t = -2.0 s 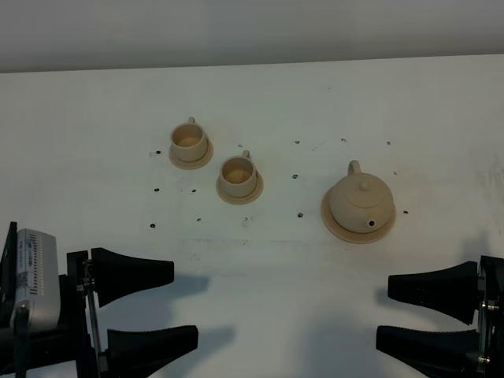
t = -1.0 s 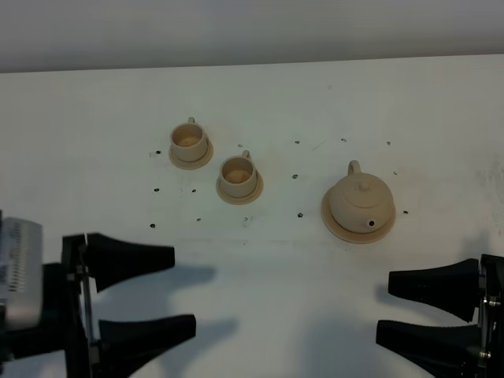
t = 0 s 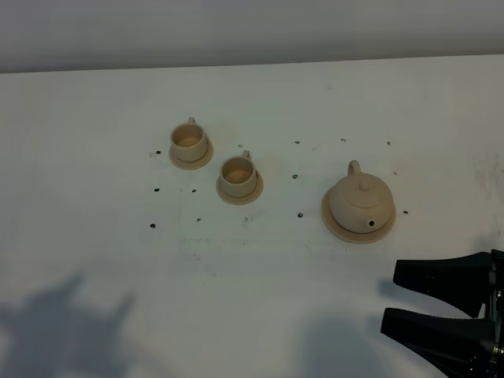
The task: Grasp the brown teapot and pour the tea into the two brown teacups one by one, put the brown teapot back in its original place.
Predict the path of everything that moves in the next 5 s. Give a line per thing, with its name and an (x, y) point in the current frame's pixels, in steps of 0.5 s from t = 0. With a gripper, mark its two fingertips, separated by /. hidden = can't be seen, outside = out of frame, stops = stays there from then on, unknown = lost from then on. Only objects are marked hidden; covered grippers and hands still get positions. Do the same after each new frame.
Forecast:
right gripper: (395, 272)/(383, 321) (395, 273)/(382, 322) (396, 268)/(384, 317) (400, 252)/(389, 300) (404, 236)/(394, 283) (440, 183)/(426, 211) (490, 164)/(455, 186) (464, 148)/(439, 159) (414, 109)/(406, 112) (331, 126)/(328, 129) (324, 135)/(320, 138)

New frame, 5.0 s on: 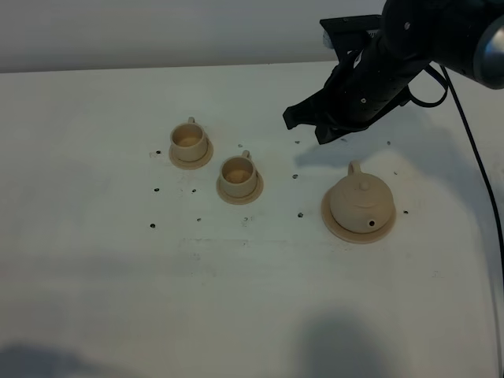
brown teapot: (361, 202) (361, 202) (361, 202) (361, 202) (362, 201) (364, 200) (367, 199) (370, 200) (373, 202) stops
large round brown saucer: (358, 213) (358, 213) (358, 213) (358, 213) (359, 212) (361, 211) (364, 209) (367, 210) (369, 213) stops
right gripper: (324, 136)/(320, 139) (328, 147)/(324, 149) (332, 159)/(328, 160) (339, 163)/(335, 164) (350, 162)/(346, 163) (359, 162)/(355, 163) (369, 166)/(364, 167) (381, 168)/(376, 169) (388, 172)/(383, 172) stops

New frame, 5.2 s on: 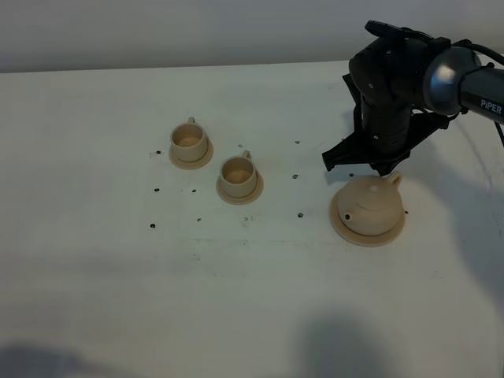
right gripper: (387, 172)/(382, 173) (399, 173)/(394, 174) (411, 175)/(406, 176) (416, 177)/(412, 178) (405, 155)/(400, 158) (402, 152)/(402, 162) (405, 168)/(409, 185) (407, 180)/(413, 197) (411, 185)/(416, 202) (409, 188)/(413, 207) (410, 193)/(412, 213)

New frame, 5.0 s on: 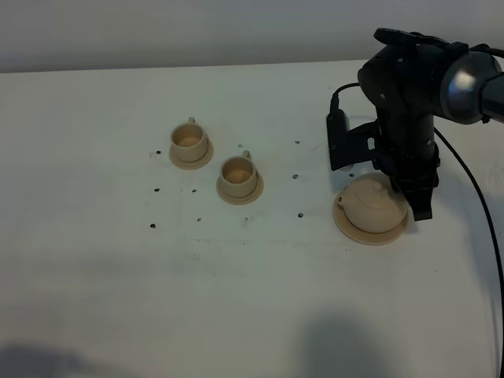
brown teapot: (376, 203) (376, 203) (376, 203) (376, 203) (376, 203) (375, 204) (375, 204) (372, 199) (373, 195) (359, 170) (337, 148)
right gripper: (410, 193)/(413, 213) (408, 192)/(410, 213) (411, 195)/(411, 215) (412, 198)/(413, 216) (412, 201)/(412, 215) (411, 208)/(411, 214) (411, 208)/(411, 214) (409, 204)/(408, 210) (410, 201)/(409, 207) (396, 180)/(394, 186) (376, 160)/(373, 166)

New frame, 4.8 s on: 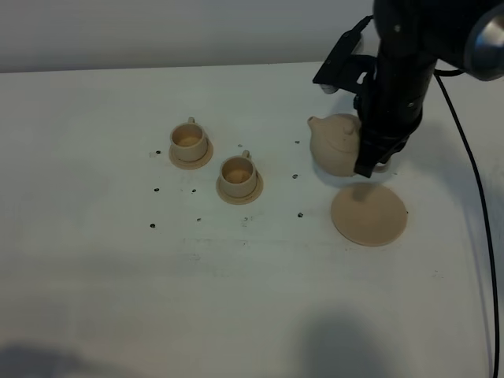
brown teapot: (343, 146) (327, 151) (297, 126) (274, 114) (255, 105) (242, 100) (236, 97) (240, 96) (244, 96) (242, 96) (236, 96)
right gripper: (381, 159)/(378, 165) (368, 161)/(364, 168) (336, 133)/(333, 139) (312, 120)/(309, 127) (292, 110)/(290, 116) (278, 103)/(276, 109) (271, 97)/(269, 103) (274, 92)/(273, 98) (277, 87)/(277, 93) (274, 84)/(274, 90) (266, 81)/(267, 87)

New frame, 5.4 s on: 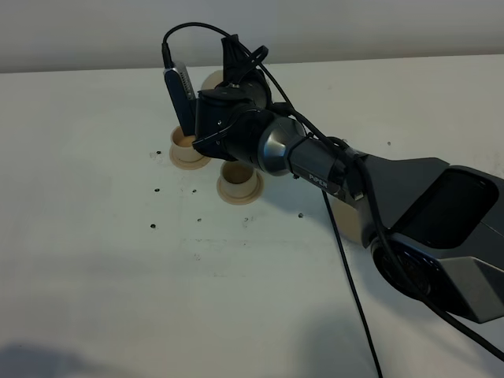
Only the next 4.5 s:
brown teapot: (230, 96) (224, 92) (217, 90) (218, 88) (220, 87) (221, 86) (219, 84) (214, 83) stops
right gripper: (259, 79)/(260, 85) (251, 71)/(253, 77) (243, 65)/(244, 71) (243, 63)/(245, 68) (244, 61)/(246, 66) (244, 57)/(247, 62) (242, 54)/(245, 59) (236, 53)/(239, 58) stops

